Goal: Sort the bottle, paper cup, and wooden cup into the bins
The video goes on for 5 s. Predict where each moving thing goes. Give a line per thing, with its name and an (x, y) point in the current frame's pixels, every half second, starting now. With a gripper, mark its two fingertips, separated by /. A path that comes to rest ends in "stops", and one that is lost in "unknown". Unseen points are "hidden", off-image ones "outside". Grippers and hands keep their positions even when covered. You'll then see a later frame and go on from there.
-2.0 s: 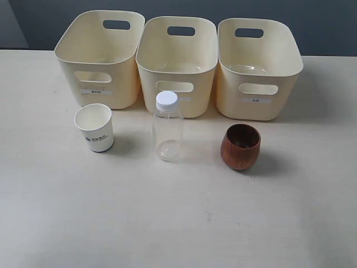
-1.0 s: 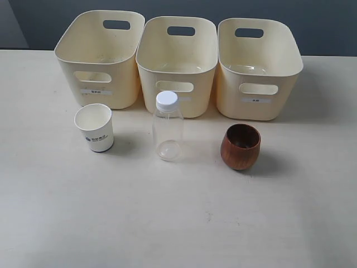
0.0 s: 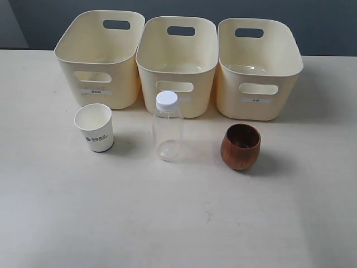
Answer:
robot's right gripper: outside outside (333, 82)/(333, 82) (322, 101)/(322, 101) (318, 85)/(318, 85) (244, 109)/(244, 109) (248, 114)/(248, 114) (247, 113)/(247, 113) (255, 121)/(255, 121) (255, 114)/(255, 114) (253, 109)/(253, 109)

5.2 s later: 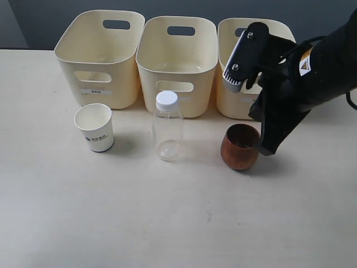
brown wooden cup: (240, 147) (240, 147) (240, 147) (240, 147) (240, 147) (240, 147) (240, 147) (240, 147) (241, 139) (243, 123) hidden
robot's right gripper: (254, 115)/(255, 112) (229, 137)/(244, 103) (226, 135)/(241, 100) (226, 135)/(241, 100) (228, 139)/(243, 104) (238, 151)/(251, 116) (232, 157)/(245, 122) (231, 165)/(242, 131) (236, 162)/(238, 154) (242, 97)/(244, 92) outside

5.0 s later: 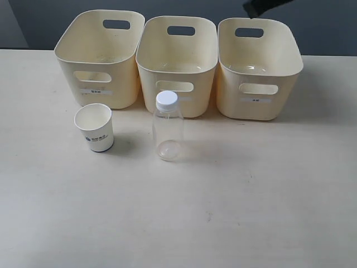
brown wooden cup: hidden hidden hidden (254, 63) (259, 75) stops
robot's right gripper: outside (235, 46)/(239, 44) (234, 62)/(237, 60) (240, 71)/(243, 69) (245, 78)/(249, 77) (238, 81)/(253, 77) (243, 25)/(260, 20) outside (134, 44)/(164, 22) (137, 72)/(167, 54) (141, 86)/(170, 68)

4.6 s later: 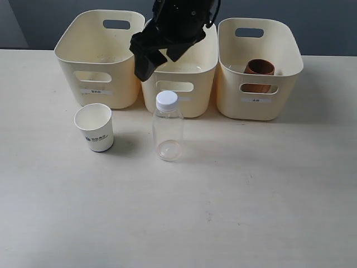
clear plastic bottle with white cap: (168, 127) (168, 127) (168, 127) (168, 127) (168, 127) (168, 127) (165, 121) (144, 86) (100, 26) (94, 10) (114, 24)
robot's right gripper: (139, 76)/(169, 58) (136, 90)/(165, 70) (151, 116)/(179, 93) (152, 115)/(179, 92) (152, 118)/(178, 95) (153, 115)/(173, 97) (157, 115)/(171, 100) (146, 72)/(161, 55) outside (73, 4)/outside (104, 15)/outside

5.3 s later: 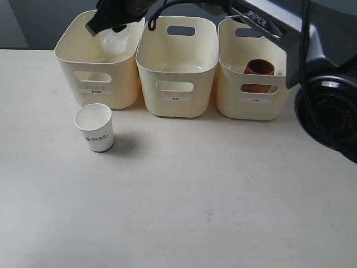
clear plastic bottle with white cap: (115, 32) (117, 44) (117, 50) (115, 56) (115, 66) (114, 68) (113, 69) (113, 70) hidden hidden hidden
white paper cup: (95, 127) (95, 127) (95, 127) (95, 127) (95, 127) (95, 127) (95, 127) (95, 127) (95, 127) (95, 127) (102, 123)
robot's right gripper: (107, 24)/(124, 10) (112, 45)/(127, 30) (106, 41)/(122, 27) (105, 46)/(121, 32) (105, 53)/(121, 40) (102, 54)/(124, 38) (102, 44)/(125, 28) (85, 66)/(98, 47) (75, 110)/(83, 84) (95, 143)/(99, 120) (100, 141)/(100, 138)

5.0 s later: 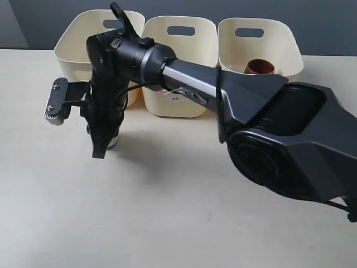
white paper cup: (102, 124) (95, 93) (113, 47) (137, 11) (183, 15) (196, 33) (197, 50) (192, 58) (183, 67) (177, 72) (176, 73)
robot's right gripper: (99, 144)/(100, 137) (92, 108)/(92, 108) (84, 44)/(84, 43) (129, 14)/(129, 14) (165, 18)/(165, 18) (184, 39)/(185, 38) (186, 55)/(186, 55) (182, 71)/(182, 71) (176, 72)/(183, 63) (174, 62)/(181, 52) (181, 36)/(186, 29)

